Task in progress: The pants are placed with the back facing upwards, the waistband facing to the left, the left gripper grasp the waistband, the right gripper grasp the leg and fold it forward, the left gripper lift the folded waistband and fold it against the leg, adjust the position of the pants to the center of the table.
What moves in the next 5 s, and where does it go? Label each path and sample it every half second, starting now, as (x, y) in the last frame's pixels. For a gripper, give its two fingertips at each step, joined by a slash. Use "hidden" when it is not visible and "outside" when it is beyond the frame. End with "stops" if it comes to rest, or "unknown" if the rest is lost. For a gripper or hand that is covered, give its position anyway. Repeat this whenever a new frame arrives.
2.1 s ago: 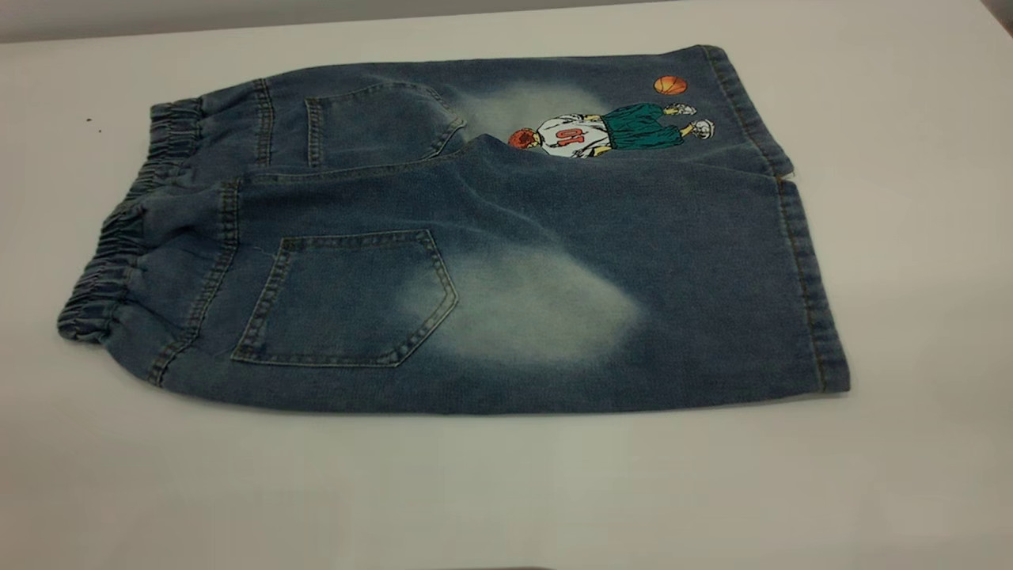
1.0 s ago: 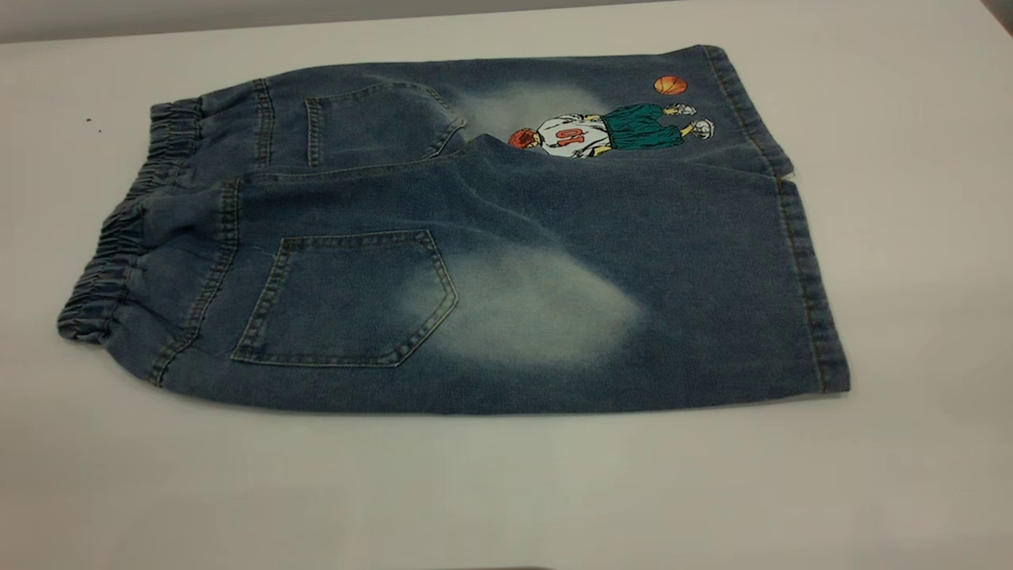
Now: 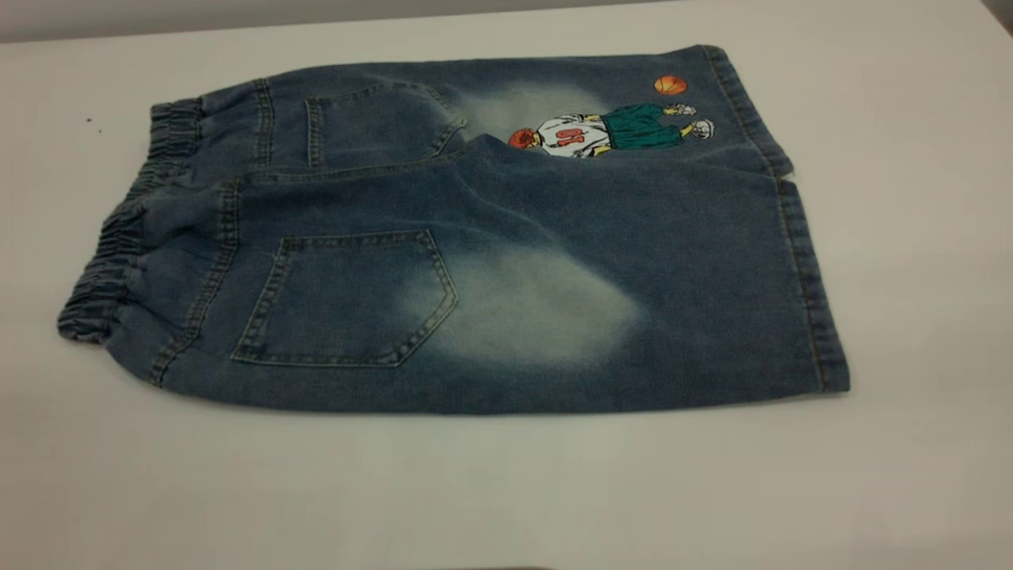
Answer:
left gripper: outside outside outside (93, 288)/(3, 304) (115, 321)/(23, 338) (118, 332)/(40, 344) (121, 320)/(73, 329) (123, 294)/(108, 300) (123, 263)/(108, 271) (123, 253)/(108, 261) (123, 253)/(108, 261)
right gripper: outside outside outside outside outside outside outside outside (858, 222)/(848, 340) (789, 292)/(800, 390) (754, 358)/(776, 436)

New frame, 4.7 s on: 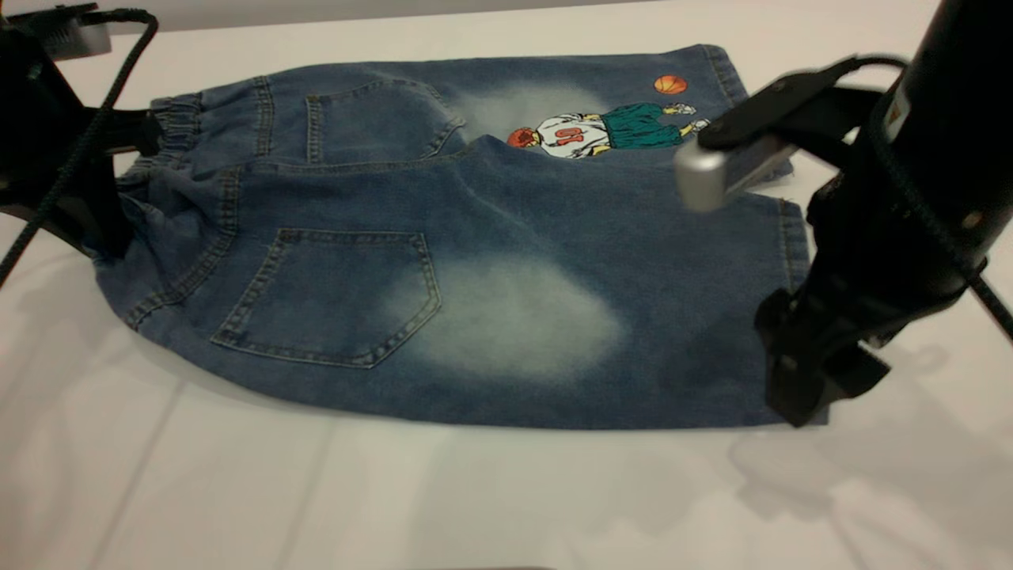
blue denim shorts: (470, 239) (470, 239) (467, 231) (450, 209) (431, 167) (453, 117) (444, 115) (439, 100) (440, 114) (446, 116) (449, 116)
left gripper: (123, 253)/(108, 261) (124, 253)/(108, 261) (124, 253)/(109, 261) (126, 209)/(110, 218) (138, 111)/(124, 120) (182, 19)/(168, 27) (208, 35)/(192, 44) (186, 49)/(171, 60) (181, 64)/(164, 74) outside outside
right gripper: (766, 321)/(785, 413) (749, 377)/(770, 447) (746, 377)/(761, 414) (728, 296)/(740, 315) (712, 127)/(725, 146) (746, 25)/(761, 42) (708, 14)/(722, 30) (725, 4)/(740, 16) (699, 0)/(725, 16) (691, 42)/(752, 34) (628, 48)/(711, 29)

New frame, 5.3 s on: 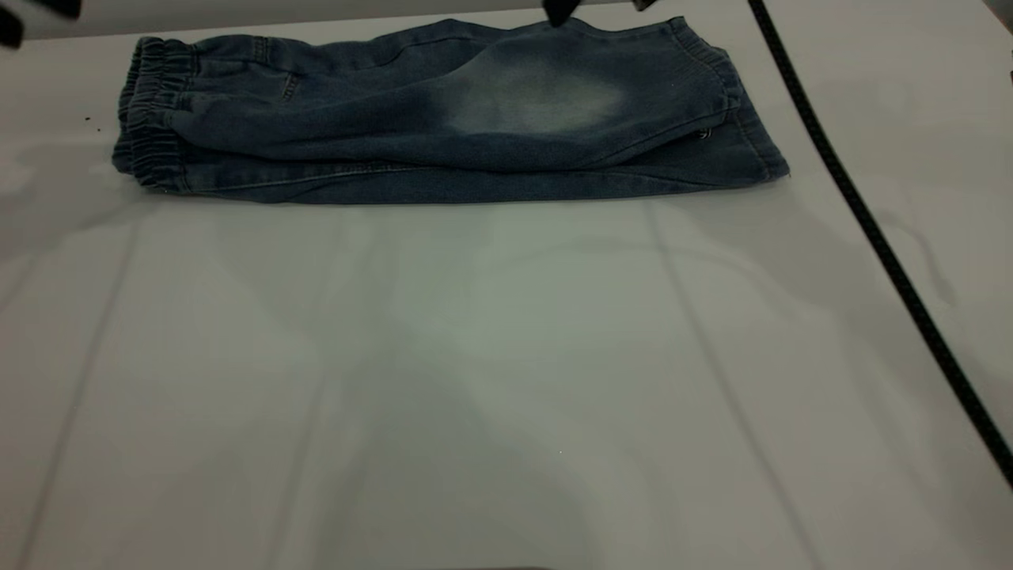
blue denim shorts: (449, 116) (449, 116) (459, 114) (489, 105) (486, 93) (473, 105) (500, 109) (542, 109) (575, 114) (613, 132) (629, 141)
left gripper: (78, 14)/(19, 43) (112, 96)/(53, 121) (184, 101)/(145, 128) (228, 109)/(218, 122) outside outside outside outside outside outside outside
right gripper: (556, 24)/(641, 10) (468, 33)/(554, 20) (445, 64)/(517, 51) (443, 116)/(476, 112) (443, 143)/(464, 144) (505, 44)/(524, 31) (620, 187)/(633, 185) (606, 65)/(620, 62) outside outside outside

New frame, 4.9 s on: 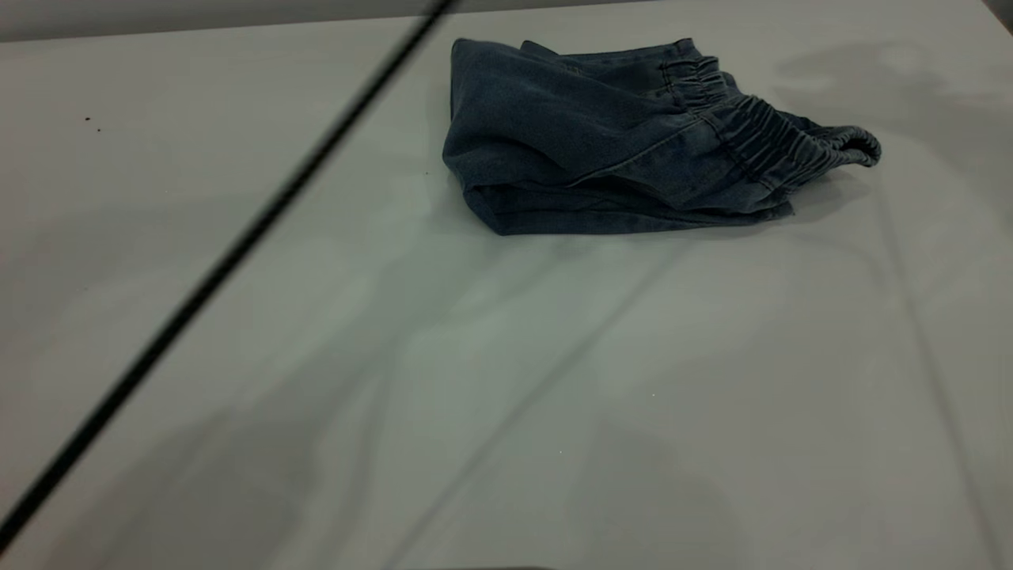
blue denim shorts: (627, 144) (638, 132) (638, 131) (607, 161) (590, 178) stops
left gripper: outside outside (655, 111)/(639, 117) (613, 170)/(598, 178) (592, 201)/(576, 209) outside outside outside outside outside outside

